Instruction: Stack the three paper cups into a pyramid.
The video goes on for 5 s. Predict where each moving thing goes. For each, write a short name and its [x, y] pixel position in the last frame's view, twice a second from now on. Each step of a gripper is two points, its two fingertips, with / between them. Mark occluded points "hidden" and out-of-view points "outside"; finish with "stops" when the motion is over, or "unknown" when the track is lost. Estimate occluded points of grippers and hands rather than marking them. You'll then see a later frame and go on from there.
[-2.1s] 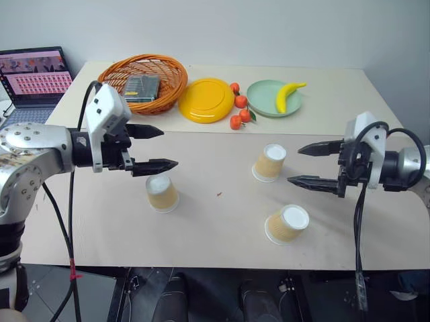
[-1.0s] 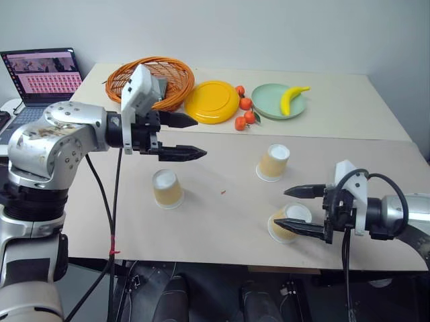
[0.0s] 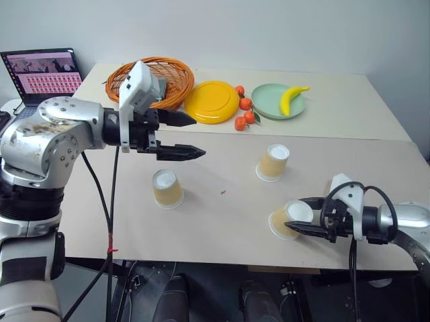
tan paper cup: [290, 220] [270, 209] [245, 197] [220, 185] stops
tan paper cup: [270, 162] hidden hidden hidden hidden [270, 162] [270, 162] [270, 162] [268, 166] [254, 185] [252, 188]
left gripper: [197, 122]/[206, 152] [184, 130]/[197, 160] [168, 140]/[185, 169] [153, 150]/[173, 177] [158, 146]/[178, 173] [165, 142]/[184, 170] [164, 141]/[183, 168] [156, 142]/[177, 167] [159, 143]/[180, 169] [164, 141]/[183, 166] [163, 139]/[183, 165]
right gripper: [294, 201]/[284, 223] [273, 189]/[264, 214] [247, 177]/[239, 204] [220, 164]/[214, 194] [246, 157]/[238, 182] [279, 148]/[267, 169] [281, 146]/[268, 165] [271, 140]/[261, 158] [271, 143]/[264, 165] [257, 163]/[250, 185] [254, 166]/[247, 188]

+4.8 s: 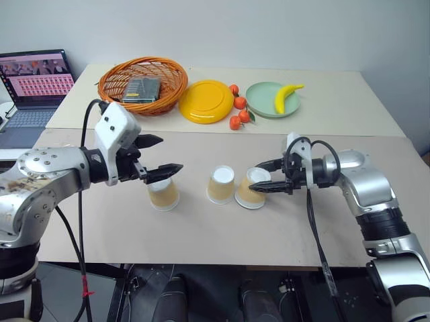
tan paper cup: [165, 191] [165, 191] [165, 191] [165, 191] [165, 191] [165, 191] [165, 191] [184, 175] [207, 155] [236, 143] [239, 151]
left gripper: [163, 140]/[183, 166] [162, 139]/[182, 165] [160, 138]/[180, 163] [133, 156]/[155, 180] [131, 171]/[155, 192] [139, 178]/[164, 197] [156, 169]/[177, 183] [183, 149]/[200, 164] [213, 127]/[227, 144] [248, 113]/[259, 133] [252, 121]/[263, 143]
right gripper: [255, 166]/[248, 187] [252, 165]/[246, 189] [263, 154]/[258, 181] [266, 143]/[265, 173] [265, 143]/[267, 172] [265, 146]/[269, 174] [270, 143]/[273, 172] [277, 146]/[277, 175] [285, 150]/[281, 179] [294, 158]/[286, 188] [296, 157]/[287, 186]

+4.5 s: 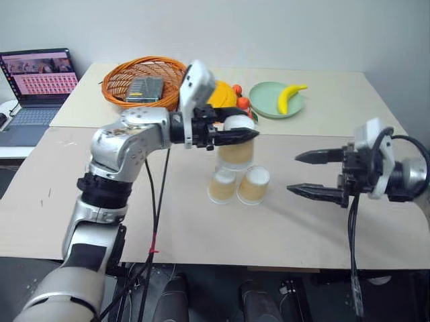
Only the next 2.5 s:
tan paper cup: [236, 143] [239, 151] [241, 158] [243, 163] stops
left gripper: [248, 113]/[259, 133] [252, 121]/[263, 143] [255, 129]/[267, 153] [251, 125]/[264, 151] [217, 87]/[234, 113] [177, 76]/[200, 103]
right gripper: [294, 158]/[286, 188] [296, 157]/[287, 186] [298, 155]/[287, 184] [302, 155]/[289, 183] [308, 157]/[295, 184] [318, 159]/[303, 185]

